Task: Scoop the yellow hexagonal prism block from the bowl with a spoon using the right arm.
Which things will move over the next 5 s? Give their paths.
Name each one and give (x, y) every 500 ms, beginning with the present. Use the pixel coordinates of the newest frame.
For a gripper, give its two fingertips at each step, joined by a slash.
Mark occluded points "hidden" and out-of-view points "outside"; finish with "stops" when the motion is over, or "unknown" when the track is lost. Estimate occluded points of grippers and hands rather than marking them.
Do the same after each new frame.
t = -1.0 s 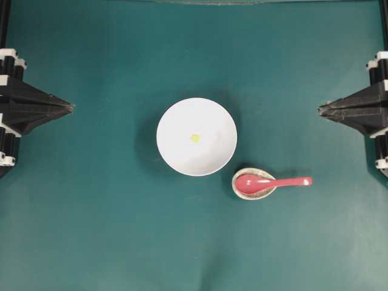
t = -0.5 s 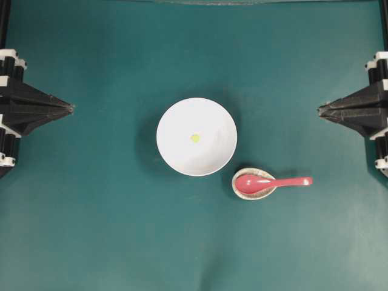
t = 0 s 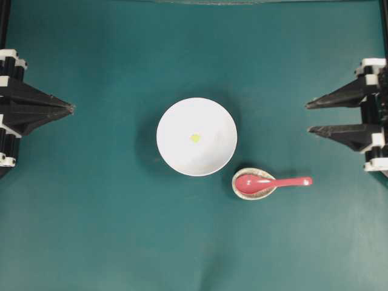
red ceramic spoon: (270, 183) (270, 183) (270, 183) (270, 183) (270, 183) (270, 183) (270, 182) (263, 180) (247, 170) (233, 148) (226, 136)
right black gripper: (306, 106)/(308, 130) (282, 139)/(283, 161) (273, 169)/(277, 188) (276, 177)/(279, 196) (278, 175)/(280, 192) (279, 176)/(280, 190) (279, 177)/(281, 187) (275, 173)/(276, 184) (264, 162)/(263, 173) (250, 141)/(249, 151) (240, 129)/(238, 139)

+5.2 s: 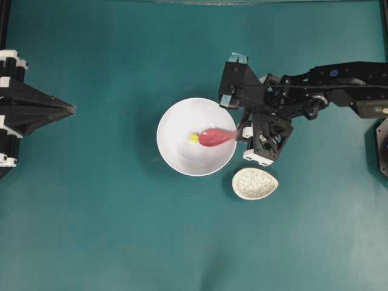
red ceramic spoon: (224, 136) (215, 138) (205, 137) (204, 135) (205, 136) (203, 137) (189, 134) (174, 131) (173, 128) (178, 127) (185, 128)
yellow hexagonal block: (194, 138) (186, 136) (177, 135) (176, 135) (176, 135) (175, 135) (163, 132) (151, 129) (152, 126) (158, 127) (168, 128)
white round bowl: (196, 136) (192, 135) (181, 134) (178, 135) (178, 135) (177, 135) (176, 134) (174, 133) (176, 135) stops
right black gripper: (237, 130)/(235, 139) (228, 132)/(227, 141) (220, 131)/(218, 141) (220, 129)/(218, 138) (215, 130)/(214, 140) (210, 131)/(209, 140) (199, 128)/(197, 137) (188, 126)/(186, 135) (187, 122)/(186, 131) (193, 121)/(192, 131) (206, 123)/(204, 133)

